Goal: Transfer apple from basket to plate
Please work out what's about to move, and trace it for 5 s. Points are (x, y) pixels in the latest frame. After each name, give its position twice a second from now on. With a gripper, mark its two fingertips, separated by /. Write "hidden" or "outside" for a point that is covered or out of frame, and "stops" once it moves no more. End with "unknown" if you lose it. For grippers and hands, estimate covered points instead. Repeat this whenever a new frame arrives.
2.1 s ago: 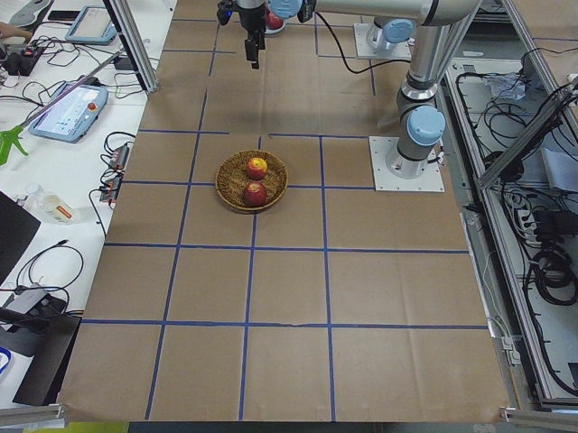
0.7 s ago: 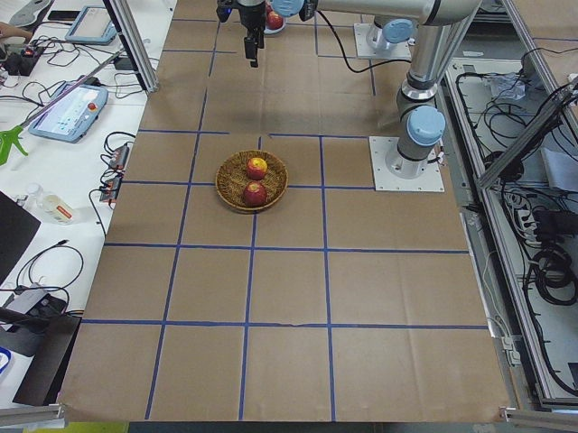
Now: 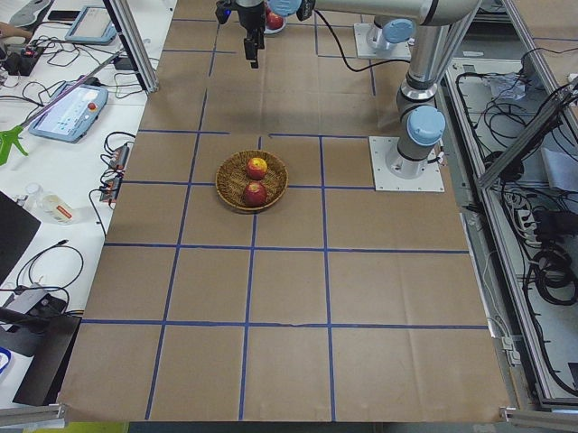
red-yellow apple: (256, 168) (256, 168) (256, 168) (256, 168) (256, 168) (256, 168) (256, 168) (253, 153) (249, 131) (250, 106) (254, 81)
robot's left gripper: (256, 69)/(262, 51) (265, 80)/(269, 61) (252, 115)/(262, 95) (248, 144)/(263, 127) (250, 166)/(263, 148) (253, 175)/(264, 156) (253, 179)/(263, 160) (253, 177)/(259, 165) (244, 150)/(250, 140) (250, 107)/(253, 98) (253, 90)/(255, 81)

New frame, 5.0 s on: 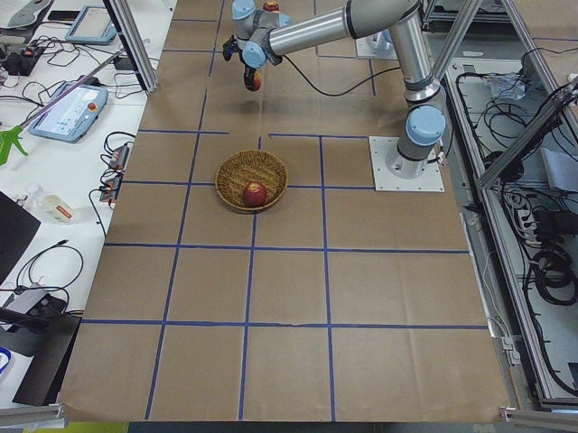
robot's left gripper: (252, 90)/(254, 81) (257, 89)/(259, 81) (258, 90)/(261, 82) (255, 88)/(259, 75) (250, 77)/(254, 62) (249, 75)/(255, 57) (253, 69)/(260, 51) (254, 64)/(260, 44) (252, 69)/(258, 50) (253, 72)/(258, 55) (255, 73)/(261, 55)
robot's right gripper: outside outside outside outside outside outside (261, 15)/(262, 2) (252, 47)/(254, 33) (252, 71)/(254, 57) (255, 85)/(256, 71) (256, 89)/(257, 76)

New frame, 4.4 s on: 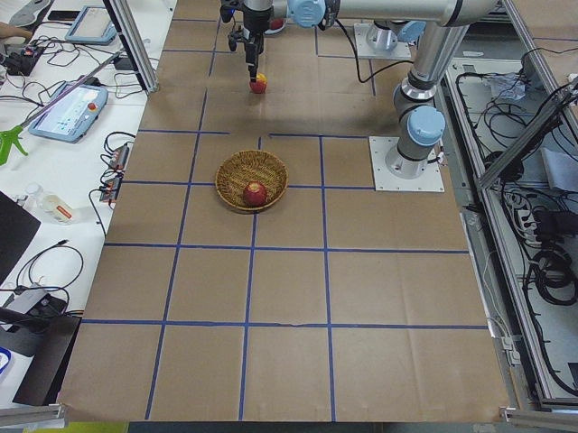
red-yellow apple: (258, 83) (258, 83) (258, 83) (256, 59) (255, 33) (262, 28) (269, 23) (275, 19) stops
robot's right gripper: (254, 83)/(256, 69) (256, 89)/(257, 75) (257, 89)/(258, 79) (253, 76)/(254, 67) (254, 32)/(254, 24) (261, 1)/outside outside (269, 4)/outside (269, 6)/outside (270, 4)/outside outside

